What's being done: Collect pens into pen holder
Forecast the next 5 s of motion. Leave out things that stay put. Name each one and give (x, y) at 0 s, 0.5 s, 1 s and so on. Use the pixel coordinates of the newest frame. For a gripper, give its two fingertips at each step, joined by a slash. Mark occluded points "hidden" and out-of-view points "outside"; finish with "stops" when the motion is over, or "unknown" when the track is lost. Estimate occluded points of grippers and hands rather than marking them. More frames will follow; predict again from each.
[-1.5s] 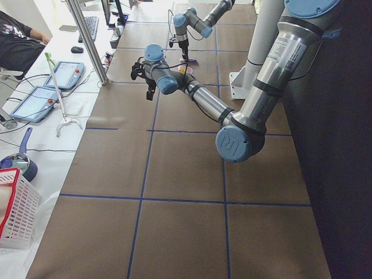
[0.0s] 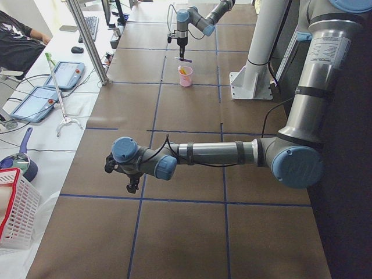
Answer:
purple pen: (184, 59) (178, 59) (174, 57) (172, 53) (173, 53) (186, 62) (186, 64) (185, 65) (185, 68) stops
robot's left gripper: (137, 188)/(144, 169) (152, 207)/(157, 187) (155, 208)/(161, 188) (156, 207)/(161, 187) stops
robot's right gripper: (183, 63)/(183, 61) (178, 62)/(178, 61) (170, 59)/(170, 57) (164, 49)/(164, 47) (172, 55)/(172, 54) (185, 65)/(185, 63) (186, 66)/(186, 64) (184, 66)/(184, 65) (183, 69)/(183, 68) (183, 70)/(183, 66) (174, 61)/(174, 54)

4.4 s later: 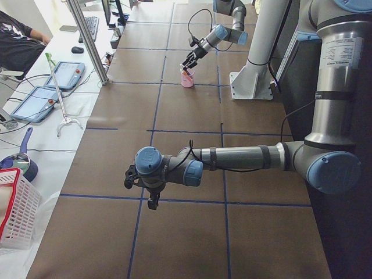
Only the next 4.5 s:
robot's left gripper: (156, 205)/(161, 184) (156, 204)/(161, 184) (156, 204)/(161, 184) (156, 205)/(162, 184) (157, 206)/(162, 186) (159, 207)/(163, 186) (164, 212)/(169, 191) (170, 208)/(174, 188) (172, 207)/(176, 186) (173, 210)/(177, 190)
robot's right gripper: (183, 70)/(183, 67) (176, 63)/(176, 56) (168, 46)/(168, 40) (167, 27)/(165, 21) (175, 12)/(173, 7) (183, 4)/outside (185, 2)/outside stops

